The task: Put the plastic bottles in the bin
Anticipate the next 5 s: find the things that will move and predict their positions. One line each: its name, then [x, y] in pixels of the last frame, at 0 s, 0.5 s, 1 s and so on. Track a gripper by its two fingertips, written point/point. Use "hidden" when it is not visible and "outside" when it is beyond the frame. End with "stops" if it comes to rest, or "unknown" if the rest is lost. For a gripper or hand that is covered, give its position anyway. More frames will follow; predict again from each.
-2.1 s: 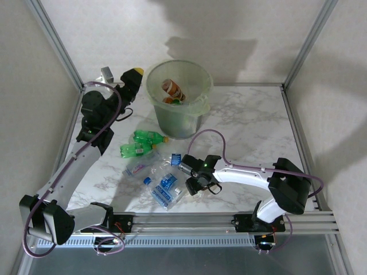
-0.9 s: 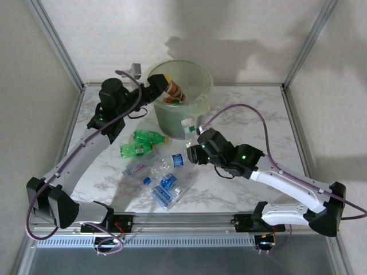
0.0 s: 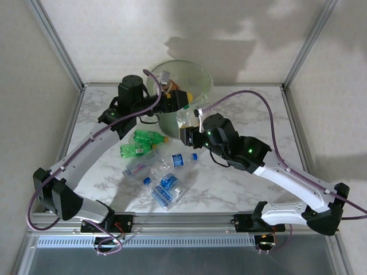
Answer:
clear bottle with green neck label: [185, 117] [184, 116] [181, 107] [167, 94] [163, 93] [163, 93] [164, 93] [167, 94] [172, 94] [174, 95] [169, 91]
robot's left gripper: [183, 99]/[192, 98] [187, 97]/[191, 97] [174, 84]/[178, 82] [151, 71]/[150, 68] [144, 71]/[140, 69] [145, 72]/[141, 69] [147, 72]/[143, 70] [152, 76]/[147, 70] [156, 79]/[158, 72] [157, 80]/[158, 75] [152, 76]/[151, 72]
robot's right gripper: [182, 129]/[195, 126] [182, 129]/[194, 125] [181, 119]/[205, 116] [196, 101]/[209, 102] [186, 100]/[187, 102] [178, 97]/[179, 99] [172, 96]/[175, 98] [173, 98]/[177, 99] [180, 99]/[187, 98] [180, 99]/[188, 98] [184, 91]/[193, 95]

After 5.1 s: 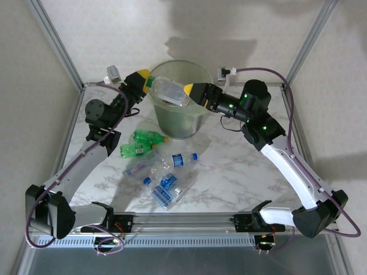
clear bottle with green neck label: [168, 91] [165, 90] [165, 91] [166, 91] [170, 92] [180, 96] [190, 100] stops
soda water bottle with blue cap: [161, 194] [161, 194] [161, 194] [161, 194] [161, 194] [161, 194] [161, 194] [161, 194] [161, 194] [161, 194] [158, 186]
robot's left gripper: [150, 75]/[148, 71] [142, 72]/[140, 71] [140, 70]/[141, 73] [140, 73]/[141, 77] [139, 77]/[146, 75] [124, 87]/[131, 78] [126, 91]/[135, 80] [119, 99]/[127, 87] [117, 104]/[125, 91] [116, 115]/[126, 102] [115, 125]/[126, 112]
robot's right gripper: [185, 89]/[192, 94] [180, 85]/[179, 96] [176, 84]/[175, 98] [174, 85]/[173, 96] [187, 76]/[189, 86] [190, 68]/[201, 77] [196, 71]/[211, 77] [164, 140]/[181, 132] [156, 185]/[168, 174] [156, 198]/[166, 187] [159, 204]/[169, 193]

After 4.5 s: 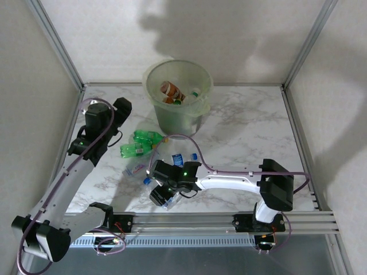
soda water bottle with blue cap: [161, 194] [158, 186] [155, 178] [159, 161] [161, 147] [158, 139] [151, 129] [144, 121] stops
clear bottle with blue label and white cap: [166, 179] [167, 175] [169, 171] stops
robot's left gripper: [116, 115]/[126, 102] [115, 125]/[126, 112] [116, 126]/[126, 113] [141, 122]/[151, 114] [151, 124]/[159, 120] [152, 121]/[156, 119] [128, 113]/[129, 109] [123, 109]/[120, 106] stops
robot's right gripper: [156, 199]/[166, 187] [159, 204]/[169, 193] [161, 195]/[169, 187] [164, 164]/[173, 157] [159, 154]/[169, 147] [157, 153]/[172, 144] [178, 119]/[196, 119] [163, 123]/[172, 125] [153, 122]/[161, 123] [150, 121]/[158, 123] [152, 122]/[157, 123]

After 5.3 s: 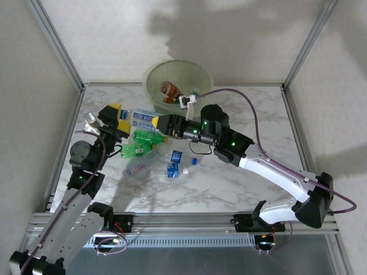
soda water bottle with blue cap: [145, 120] [177, 76] [175, 92] [174, 99] stops
robot's left gripper: [127, 115]/[119, 104] [118, 111]/[120, 99] [122, 116]/[128, 104] [123, 117]/[129, 105] [124, 119]/[130, 108] [126, 127]/[132, 116] [127, 129]/[133, 119] [128, 131]/[134, 121] stops
robot's right gripper: [154, 121]/[160, 123] [183, 78]/[191, 83] [185, 72]/[197, 80] [183, 73]/[195, 81] [176, 123]/[190, 123] [177, 153]/[192, 153] [176, 159]/[191, 159] [166, 167]/[182, 163] [164, 178]/[179, 171] [160, 182]/[176, 173] [158, 183]/[172, 174]

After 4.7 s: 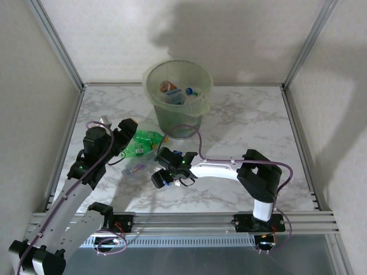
clear bottle with blue label and white cap: [164, 175] [164, 175] [165, 164] [167, 147] [171, 142] [170, 143] [170, 138] [166, 116] [168, 103] [175, 101] [183, 99]
robot's left gripper: [130, 131]/[135, 122] [130, 133]/[136, 123] [129, 133]/[136, 123] [147, 127]/[157, 121] [158, 132]/[168, 128] [161, 132]/[168, 129] [161, 129]/[167, 126] [153, 113]/[156, 108] [145, 77]/[148, 68] [157, 65]/[162, 52] [154, 66]/[162, 53]
robot's right gripper: [157, 181]/[173, 171] [159, 183]/[171, 175] [159, 178]/[170, 171] [165, 155]/[179, 149] [167, 152]/[181, 147] [166, 153]/[178, 147] [164, 151]/[180, 145] [202, 125]/[222, 129] [208, 134]/[226, 141] [208, 136]/[226, 143] [201, 142]/[220, 147]

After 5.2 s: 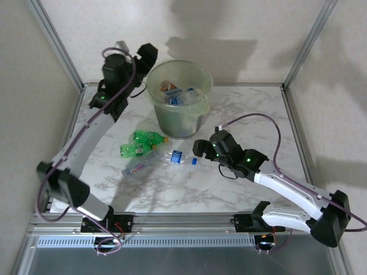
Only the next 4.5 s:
clear bottle with blue label and blue cap: [177, 157] [177, 157] [177, 157] [176, 156] [174, 156] [173, 157] [172, 157] [171, 157] [168, 151] [163, 142]
robot's left gripper: [147, 61]/[155, 48] [125, 110]/[134, 101] [132, 130]/[139, 121] [133, 131]/[141, 123] [134, 132]/[141, 124] [135, 133]/[141, 124] [135, 132]/[141, 124] [135, 132]/[141, 123] [134, 132]/[141, 123] [142, 135]/[151, 124]
robot's right gripper: [197, 145]/[216, 149] [183, 158]/[201, 156] [179, 162]/[196, 158] [177, 163]/[194, 158] [176, 166]/[189, 162] [173, 170]/[187, 165] [175, 173]/[184, 169] [176, 174]/[183, 170] [177, 174]/[182, 172] [173, 165]/[178, 162]

